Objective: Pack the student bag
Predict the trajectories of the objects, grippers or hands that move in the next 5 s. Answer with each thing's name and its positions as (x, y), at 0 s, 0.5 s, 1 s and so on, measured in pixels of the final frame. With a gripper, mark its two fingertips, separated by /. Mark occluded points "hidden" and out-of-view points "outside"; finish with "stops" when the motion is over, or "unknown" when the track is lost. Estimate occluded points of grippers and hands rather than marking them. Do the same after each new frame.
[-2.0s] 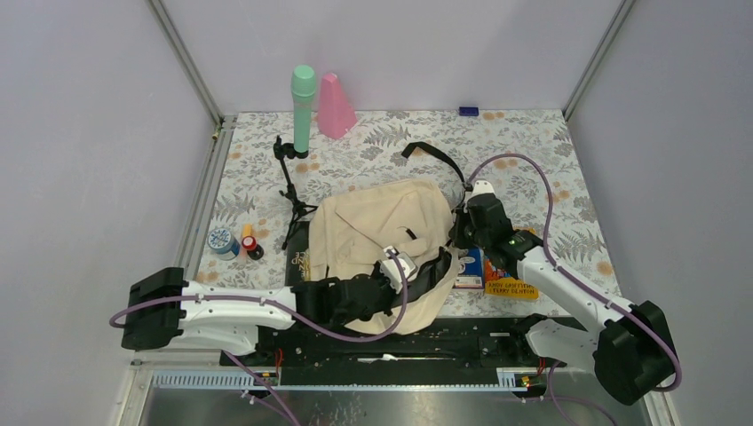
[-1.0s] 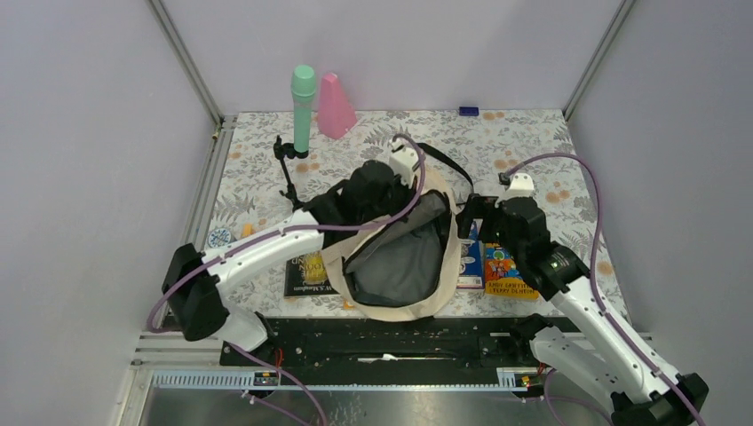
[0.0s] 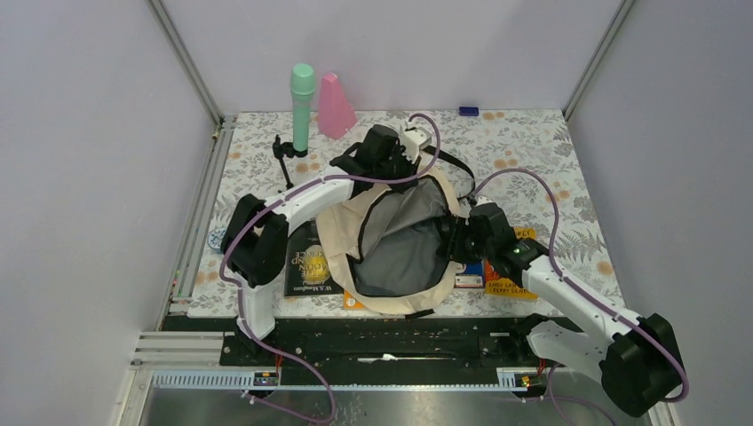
beige backpack: (392, 240) (398, 210) (407, 205) (410, 204) (411, 206) (413, 196) (415, 185) stops
robot's left gripper: (415, 181)/(417, 183) (406, 152)/(407, 153) (401, 158)/(419, 173) (384, 170)/(412, 183) (392, 196)/(407, 200) (400, 191)/(402, 191) (385, 166)/(386, 166) (378, 176)/(385, 178) (367, 169)/(395, 176) (373, 166)/(401, 173) (356, 206)/(389, 211)
robot's right gripper: (437, 251)/(446, 253) (441, 190)/(441, 190) (466, 188)/(466, 188) (460, 183)/(491, 179) (458, 219)/(490, 221) (436, 253)/(460, 259) (464, 223)/(464, 223) (480, 222)/(481, 222) (475, 218)/(502, 224) (472, 214)/(502, 221) (432, 238)/(458, 241)

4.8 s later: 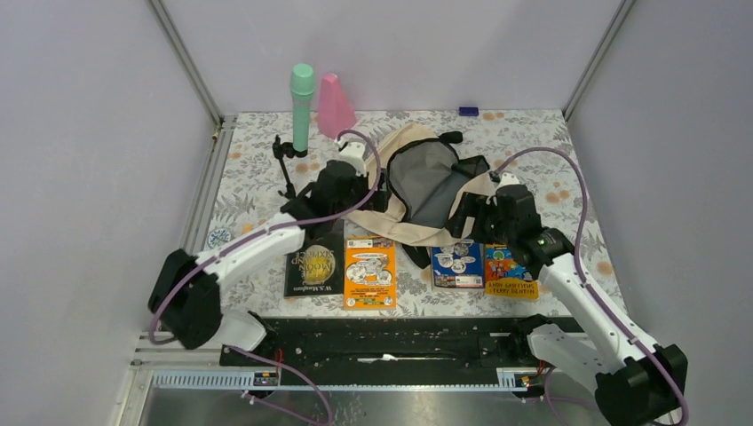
orange book: (369, 273) (369, 273) (369, 273) (371, 273) (371, 273) (371, 273) (371, 273) (372, 273) (381, 279) (389, 250) (393, 237)
robot's left gripper: (358, 187)/(391, 193) (342, 267)/(372, 269) (337, 288)/(365, 285) (345, 292)/(367, 290) (347, 293)/(364, 291) (347, 294)/(361, 293) (347, 295)/(361, 293) (344, 294)/(361, 292) (336, 279)/(364, 276) (341, 256)/(361, 251) (360, 246)/(372, 241)
robot's right gripper: (447, 225)/(475, 228) (411, 266)/(434, 268) (383, 284)/(405, 287) (377, 286)/(398, 290) (379, 286)/(397, 289) (378, 282)/(392, 285) (372, 281)/(384, 284) (383, 286)/(383, 286) (390, 289)/(390, 289) (395, 261)/(395, 261) (394, 251)/(394, 251)

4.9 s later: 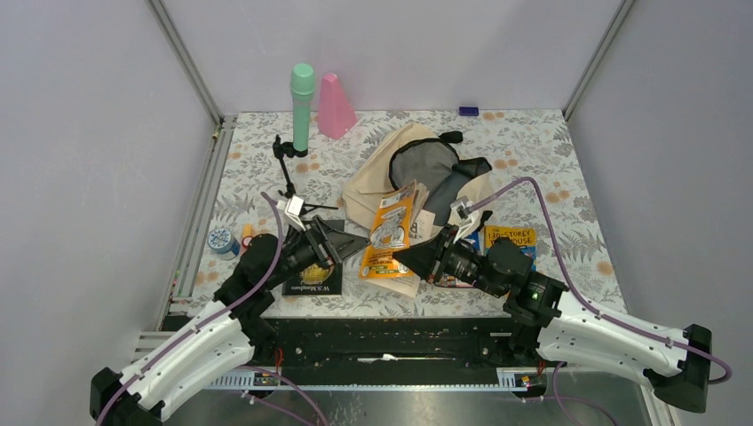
orange book: (393, 238) (393, 235) (390, 236) (383, 242) (380, 237) (381, 234) (381, 234) (388, 234) (458, 203) (477, 198) (472, 195)
robot's left gripper: (358, 245)/(370, 240) (371, 251)/(377, 243) (375, 248)/(376, 245) (363, 250)/(365, 249) (358, 244)/(361, 244) (363, 243)/(364, 244) (359, 241)/(360, 243) (350, 226)/(362, 237) (355, 204)/(383, 207) (387, 197)/(416, 196) (403, 189)/(408, 188)
robot's right gripper: (394, 252)/(394, 252) (393, 250)/(393, 250) (392, 251)/(392, 251) (407, 244)/(430, 240) (404, 238)/(421, 234) (383, 244)/(394, 239) (376, 245)/(377, 240) (381, 243)/(382, 241) (450, 206)/(455, 208) (470, 201)/(475, 204) (464, 196)/(469, 200)

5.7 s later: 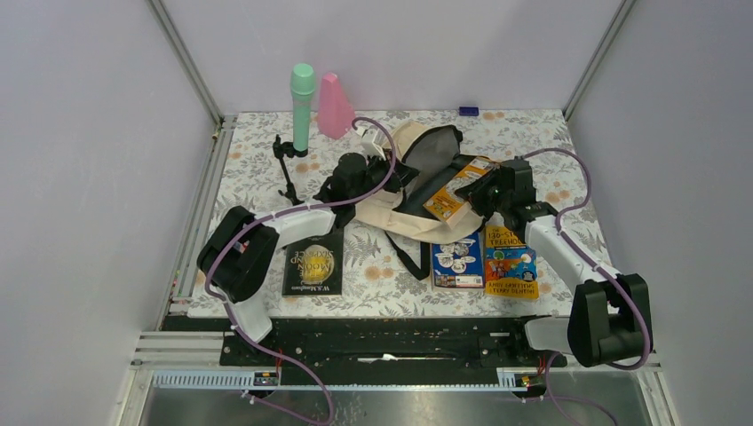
orange book: (462, 191) (453, 189) (446, 185) (442, 185) (440, 187) (440, 191) stops
robot's left gripper: (419, 170)/(419, 170) (425, 170)/(426, 170) (426, 168)/(427, 168) (430, 168)/(430, 168) (423, 167)/(424, 167) (405, 171)/(406, 171) (378, 185)/(400, 180) (368, 188)/(397, 187) (331, 237)/(363, 236) (279, 271)/(308, 255) (283, 273)/(311, 258)
robot's right gripper: (458, 191)/(462, 197) (447, 186)/(450, 191) (433, 179)/(436, 184) (422, 175)/(425, 180) (422, 178)/(436, 190) (441, 174)/(460, 186) (456, 180)/(480, 189) (461, 218)/(486, 225) (420, 250)/(442, 253) (413, 249)/(434, 252) (411, 252)/(432, 254)

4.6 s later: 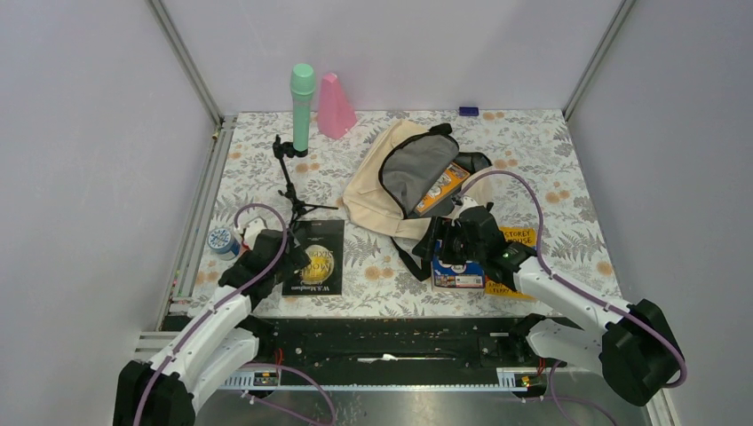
beige backpack: (418, 182) (418, 182) (429, 177) (439, 172) stops
orange book: (445, 191) (445, 191) (456, 184) (466, 179) stops
black book with gold moon: (314, 258) (316, 257) (342, 253) (363, 251) (365, 253) (365, 253) (361, 252) (357, 251) (356, 253) (363, 233) (369, 216)
robot's left gripper: (275, 274)/(304, 256) (287, 271)/(313, 258) (315, 266)/(333, 262) (343, 270)/(356, 269) (329, 273)/(354, 270) (329, 267)/(351, 257) (338, 265)/(349, 259) (336, 265)/(342, 262) (335, 266)/(340, 263) (325, 261)/(348, 253) (328, 229)/(346, 226)
robot's right gripper: (413, 251)/(434, 253) (410, 252)/(430, 254) (407, 255)/(426, 257) (401, 262)/(420, 264) (390, 247)/(411, 246) (382, 248)/(402, 247) (375, 247)/(391, 249) (377, 241)/(381, 243) (377, 250)/(381, 251) (378, 246)/(379, 246) (398, 219)/(399, 219)

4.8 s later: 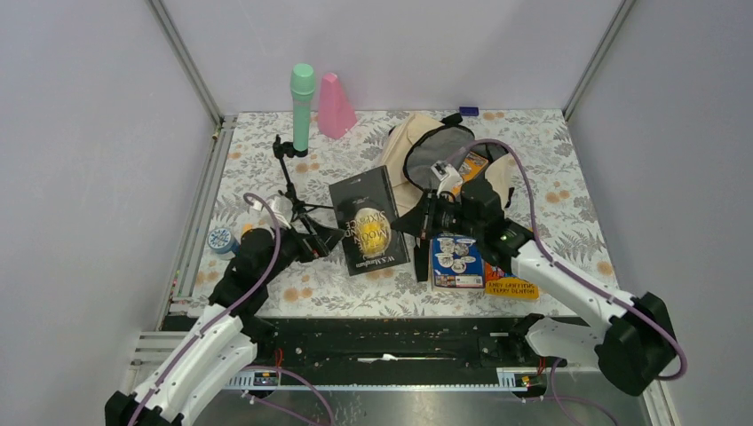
black book with gold moon: (368, 220) (369, 211) (361, 213) (361, 219) (363, 220) (370, 219) (440, 192) (486, 188) (494, 190) (498, 190) (498, 178)
robot's left gripper: (323, 237)/(345, 232) (340, 225)/(352, 224) (353, 224)/(354, 225) (353, 229)/(353, 230) (353, 230)/(353, 231) (350, 226)/(356, 233) (363, 218)/(383, 226) (404, 207)/(427, 205) (412, 199)/(430, 192) (427, 180)/(427, 180) (427, 168)/(427, 168)
robot's right gripper: (393, 224)/(394, 224) (399, 216)/(400, 216) (394, 217)/(395, 217) (388, 221)/(392, 212) (378, 226)/(380, 220) (380, 224)/(381, 223) (451, 194)/(455, 196) (491, 188)/(495, 191) (497, 192)/(501, 195) (501, 193)/(505, 196) (501, 172)/(505, 175)

